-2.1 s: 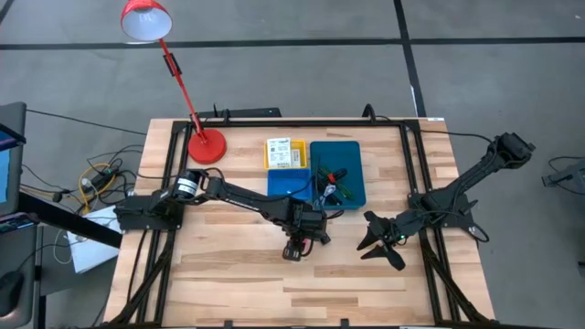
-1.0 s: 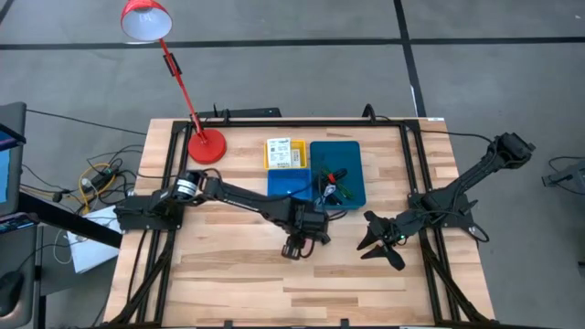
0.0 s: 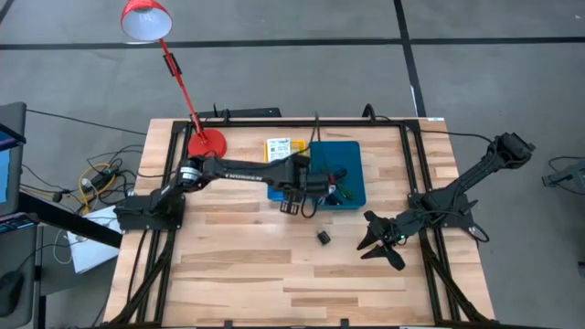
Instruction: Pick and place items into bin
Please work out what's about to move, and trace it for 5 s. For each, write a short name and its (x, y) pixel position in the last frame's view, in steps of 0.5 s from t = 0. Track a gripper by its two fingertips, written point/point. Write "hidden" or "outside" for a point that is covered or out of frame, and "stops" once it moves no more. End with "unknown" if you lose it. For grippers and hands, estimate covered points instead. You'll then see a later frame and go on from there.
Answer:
robot's left gripper: (299, 181)/(296, 190) (296, 172)/(294, 183) (293, 179)/(291, 192) (295, 171)/(295, 186) (262, 181)/(263, 199) (240, 193)/(237, 210) (238, 200)/(234, 216) stops
robot's right gripper: (361, 258)/(357, 250) (361, 258)/(357, 250) (361, 258)/(357, 250) (353, 249)/(350, 242) (334, 248)/(333, 241) (304, 256)/(304, 250) (295, 270)/(296, 256) (325, 247)/(333, 236) stops

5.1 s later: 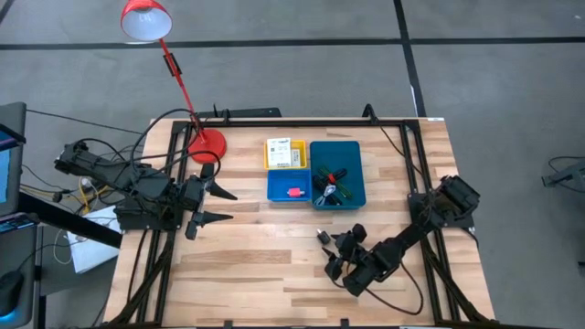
black plug adapter: (324, 238) (324, 238) (324, 238) (323, 238) (314, 239) (289, 207) (290, 189) (281, 185) stops
robot's left gripper: (238, 200)/(234, 216) (238, 200)/(234, 217) (238, 200)/(234, 217) (238, 201)/(234, 217) (238, 201)/(234, 217) (238, 201)/(234, 217) (238, 201)/(234, 217) (236, 202)/(233, 218) (233, 180)/(230, 197) (225, 180)/(222, 193) (229, 182)/(227, 194)
robot's right gripper: (322, 247)/(330, 236) (320, 244)/(328, 233) (316, 241)/(324, 230) (317, 237)/(323, 230) (308, 239)/(313, 232) (283, 207)/(288, 200) (281, 194)/(287, 184) (282, 195)/(289, 183) (282, 228)/(283, 212) (349, 211)/(347, 192) (367, 200)/(366, 186)

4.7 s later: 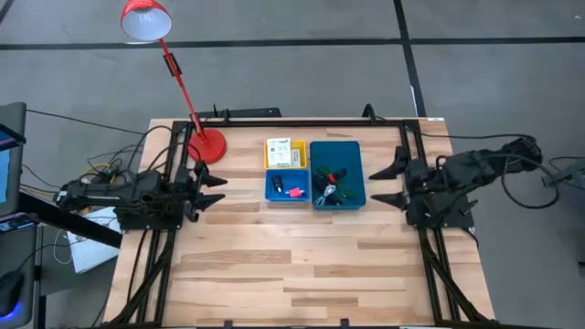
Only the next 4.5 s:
robot's left gripper: (228, 182)/(225, 195) (229, 182)/(227, 194) (232, 190)/(231, 202) (229, 195)/(229, 207) stops

